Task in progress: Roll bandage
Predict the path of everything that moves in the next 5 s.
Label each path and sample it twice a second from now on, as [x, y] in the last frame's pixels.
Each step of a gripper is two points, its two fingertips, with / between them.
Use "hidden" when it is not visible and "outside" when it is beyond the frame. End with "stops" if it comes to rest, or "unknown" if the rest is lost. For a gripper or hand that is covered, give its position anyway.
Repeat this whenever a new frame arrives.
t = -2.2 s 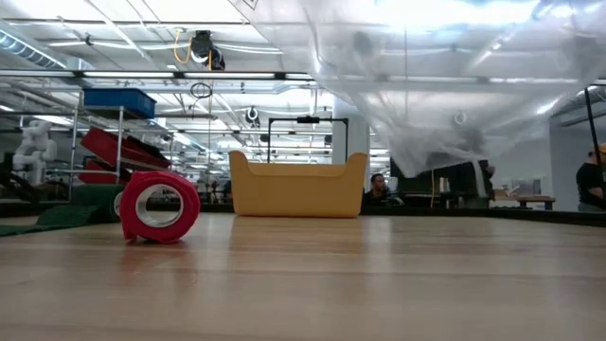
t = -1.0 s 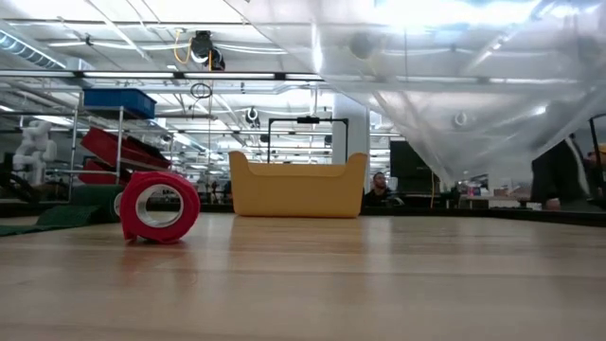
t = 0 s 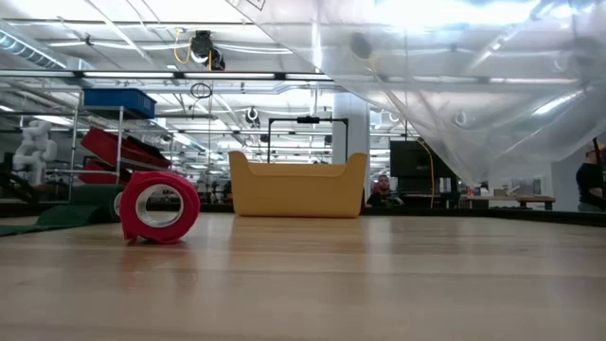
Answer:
clear plastic zip bag: [459, 52] [463, 48] [467, 44] [460, 26] [457, 14] [454, 3] [454, 5] [469, 19] [459, 38] [440, 38] [459, 17]

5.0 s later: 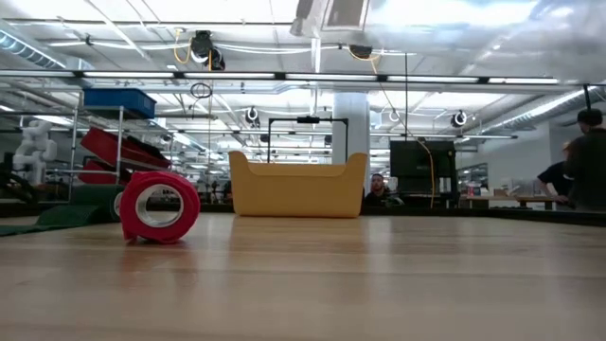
clear plastic zip bag: [459, 17] [453, 27] [452, 33] [454, 33] [431, 62] [431, 62] [415, 58] [428, 61] [435, 69] [436, 69] [437, 62]

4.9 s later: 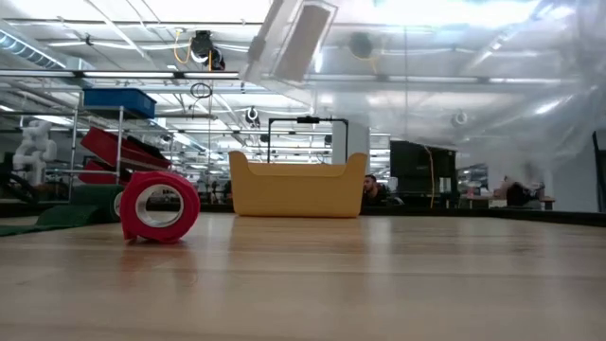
clear plastic zip bag: [436, 62] [440, 62] [445, 62] [448, 62] [450, 63] [447, 66] [431, 62] [415, 58] [403, 54] [393, 51] [391, 51]

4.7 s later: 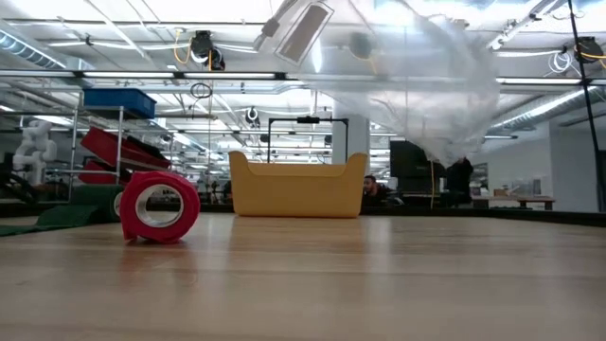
clear plastic zip bag: [388, 49] [393, 52] [417, 62] [415, 64] [402, 66] [369, 43] [346, 28] [317, 28] [336, 38] stops

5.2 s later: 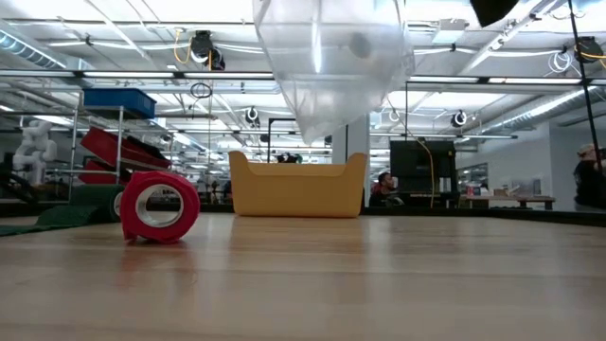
clear plastic zip bag: [333, 40] [332, 44] [321, 65] [317, 84] [317, 89] [317, 94] stops
red bandage roll: [159, 207] [159, 207] [159, 207] [159, 207] [159, 207] [159, 207] [162, 205] [165, 204] [166, 201] [168, 198] [198, 130]
left gripper: outside outside [269, 7]/[274, 3] [268, 11]/[273, 7] [267, 18]/[271, 14] [265, 25]/[270, 21] [267, 28]/[272, 24] stops
right gripper: outside outside outside outside outside [146, 177]/[218, 174] [159, 185]/[217, 181] [175, 195]/[216, 189] [178, 194]/[210, 188] [182, 192]/[205, 187] [216, 124]/[238, 124]

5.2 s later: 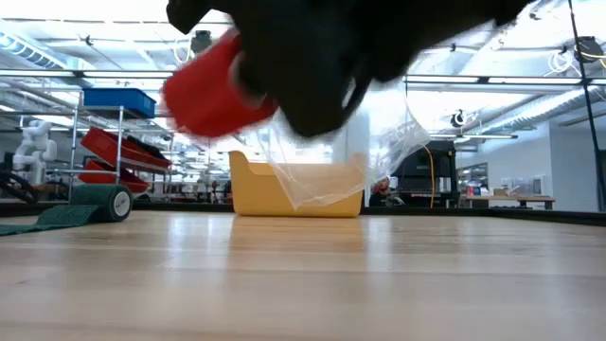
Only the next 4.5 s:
clear plastic zip bag: [315, 98] [311, 99] [314, 99] [317, 103] [312, 95] [293, 49] [281, 23] [303, 38] [306, 38] [320, 45]
red bandage roll: [223, 85] [286, 14] hidden hidden hidden [301, 0] [303, 0] [303, 0] [301, 0] hidden
left gripper: [271, 32]/[275, 28] [272, 35]/[277, 32] [272, 33]/[277, 29] [273, 36]/[278, 32] [271, 29]/[275, 25] [262, 8]/[267, 5] outside outside outside outside

